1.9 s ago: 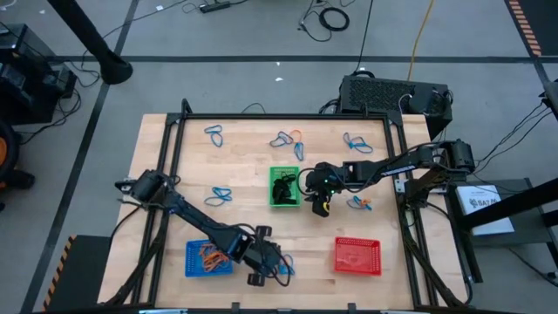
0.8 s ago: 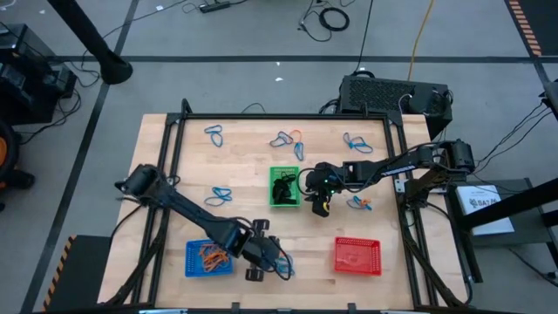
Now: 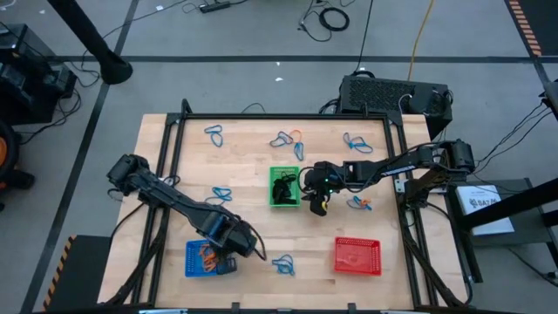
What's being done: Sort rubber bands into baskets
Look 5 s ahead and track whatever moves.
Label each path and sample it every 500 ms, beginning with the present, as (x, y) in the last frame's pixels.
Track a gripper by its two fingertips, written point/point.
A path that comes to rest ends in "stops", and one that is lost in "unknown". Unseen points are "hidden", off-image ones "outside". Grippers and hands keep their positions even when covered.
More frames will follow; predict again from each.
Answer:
robot's left gripper: (226, 250)/(226, 250) (211, 253)/(211, 254) (211, 250)/(212, 254) (226, 226)/(226, 233) (267, 153)/(267, 158) (287, 121)/(288, 126) (289, 129)/(289, 134) (289, 129)/(289, 134) (288, 131)/(288, 136) (288, 131)/(288, 136) (288, 141)/(288, 146)
robot's right gripper: (302, 199)/(303, 191) (301, 198)/(302, 191) (302, 199)/(303, 192) (302, 199)/(303, 192) (308, 188)/(309, 181) (350, 155)/(354, 149) (375, 192)/(380, 187) (372, 202)/(377, 197) (369, 204)/(373, 199) (371, 203)/(371, 202) (348, 176)/(348, 176)

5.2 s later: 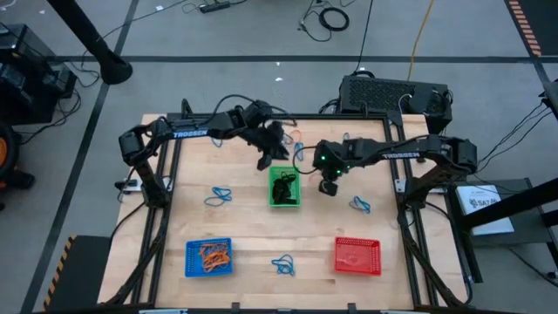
robot's left gripper: (289, 155)/(288, 160) (297, 163)/(297, 168) (295, 171)/(295, 176) (295, 173)/(295, 178) (295, 172)/(295, 177) (297, 171)/(296, 177) (294, 170)/(295, 175) (297, 169)/(297, 174) (300, 173)/(300, 178) (298, 173)/(298, 178) (297, 179)/(297, 185)
robot's right gripper: (322, 175)/(322, 175) (299, 176)/(299, 176) (298, 176)/(298, 176) (297, 177)/(297, 177) (298, 176)/(298, 176) (297, 173)/(297, 173) (297, 174)/(297, 174) (299, 173)/(299, 173) (299, 169)/(299, 169) (300, 176)/(300, 176) (301, 179)/(301, 179)

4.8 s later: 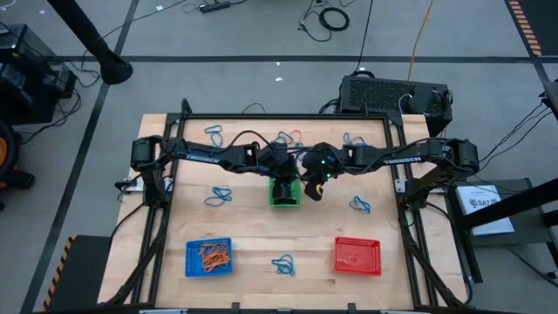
robot's left gripper: (297, 172)/(298, 178) (294, 182)/(293, 188) (299, 180)/(298, 186) (301, 175)/(300, 181) (301, 175)/(300, 180) (301, 176)/(301, 182) (300, 179)/(299, 186) stops

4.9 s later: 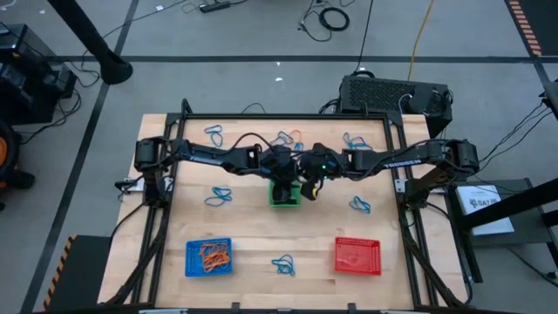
robot's left gripper: (300, 176)/(299, 189) (301, 176)/(301, 187) (299, 178)/(299, 179) (290, 178)/(290, 179) (238, 202)/(239, 202) (213, 255)/(213, 255) (209, 255)/(210, 259) (207, 242)/(209, 252) (240, 189)/(240, 199) (254, 175)/(255, 186) (257, 175)/(258, 185)
robot's right gripper: (295, 171)/(295, 171) (294, 171)/(294, 171) (295, 172)/(295, 169) (304, 173)/(307, 164) (304, 183)/(308, 173) (297, 204)/(300, 193) (296, 203)/(298, 191) (296, 201)/(298, 190) (318, 159)/(323, 150) (329, 131)/(336, 126) (298, 133)/(305, 129)

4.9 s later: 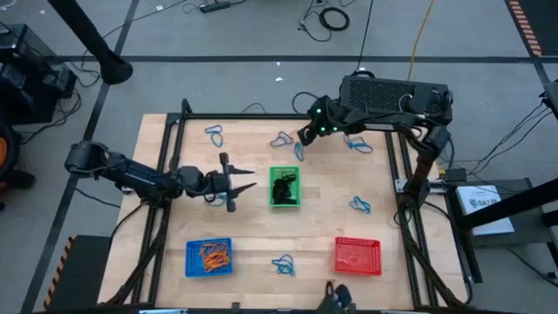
thin orange rubber band: (296, 137) hidden hidden hidden hidden hidden hidden hidden (268, 179) stops
robot's left gripper: (255, 174)/(257, 185) (259, 173)/(261, 183) (259, 174)/(261, 185) (259, 177)/(260, 187) (259, 177)/(260, 187) (260, 178)/(261, 189) (260, 178)/(261, 189) (264, 183)/(264, 194) (264, 172)/(267, 180) (270, 178)/(272, 185) (271, 181)/(271, 181)
robot's right gripper: (302, 133)/(309, 129) (293, 137)/(300, 132) (296, 140)/(296, 140) (295, 130)/(295, 130) (300, 132)/(304, 130) (300, 137)/(305, 134) (300, 137)/(300, 137) (294, 144)/(294, 144) (274, 174)/(274, 174) stops

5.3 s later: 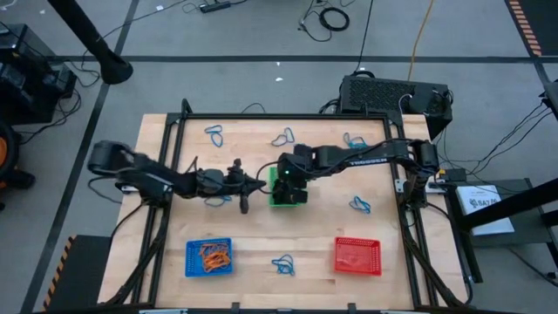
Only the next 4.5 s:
thin orange rubber band: (268, 183) (249, 225) (221, 257) (216, 258) stops
robot's left gripper: (267, 183)/(267, 183) (245, 220)/(245, 220) (219, 262)/(219, 262) (211, 258)/(212, 260) (215, 254)/(218, 259) (228, 200)/(231, 205) (231, 189)/(233, 194) (229, 188)/(231, 193) (235, 186)/(235, 186) (249, 185)/(249, 185)
robot's right gripper: (291, 179)/(292, 174) (306, 187)/(307, 181) (310, 198)/(311, 192) (308, 200)/(309, 193) (308, 200)/(309, 193) (312, 201)/(312, 194) (313, 202)/(314, 195) (314, 202)/(314, 195) (313, 202)/(313, 195) (312, 208)/(312, 201)

